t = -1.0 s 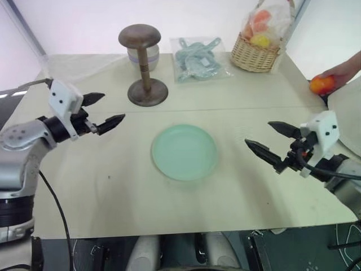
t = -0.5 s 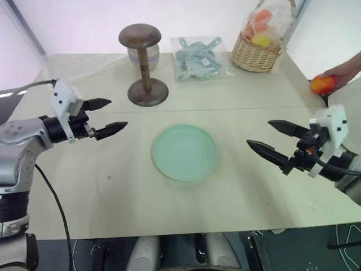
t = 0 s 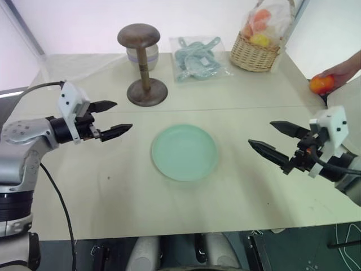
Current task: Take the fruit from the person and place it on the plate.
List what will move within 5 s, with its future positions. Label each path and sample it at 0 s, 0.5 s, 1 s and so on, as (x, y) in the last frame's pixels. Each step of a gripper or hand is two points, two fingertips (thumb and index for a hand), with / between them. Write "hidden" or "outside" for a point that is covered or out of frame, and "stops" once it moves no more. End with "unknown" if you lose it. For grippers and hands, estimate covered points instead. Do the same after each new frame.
red-orange fruit: (322, 84) (322, 79) (229, 9) (105, 24) (108, 25) (110, 28) (111, 32) (111, 33) stops
left gripper: (117, 104)/(133, 125) (122, 103)/(137, 124) (125, 102)/(139, 124) (118, 94)/(136, 115) (87, 64)/(117, 81) (89, 43)/(121, 57) (95, 32)/(129, 45) (98, 29)/(133, 41) (100, 30)/(130, 40) (99, 30)/(132, 40) (98, 29)/(134, 41)
right gripper: (270, 123)/(248, 140) (271, 123)/(249, 139) (270, 125)/(248, 142) (269, 124)/(247, 141) (261, 120)/(241, 138) stops
human hand: (318, 76)/(322, 85) (321, 68)/(318, 82) outside (101, 6)/(115, 28) (103, 7)/(118, 30) (105, 11)/(120, 32) (106, 16)/(122, 36) (106, 18)/(122, 36) stops

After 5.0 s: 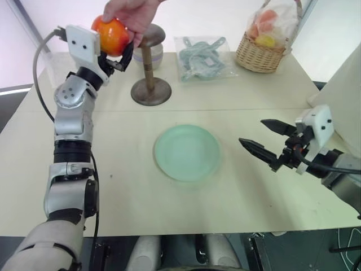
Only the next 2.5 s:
red-orange fruit: (111, 36) (111, 36) (127, 56) (173, 115) (185, 134) (188, 138)
left gripper: (98, 29)/(134, 41) (99, 30)/(132, 40) (118, 50)/(145, 67) (171, 106)/(182, 131) (184, 124)/(191, 150) (188, 126)/(193, 154)
right gripper: (261, 121)/(239, 139) (261, 121)/(239, 139) (258, 121)/(236, 139) (243, 116)/(225, 137) (241, 129)/(225, 151) (239, 138)/(224, 162)
human hand: (105, 20)/(123, 37) (126, 11)/(139, 21) (250, 17)/(256, 29) outside outside outside

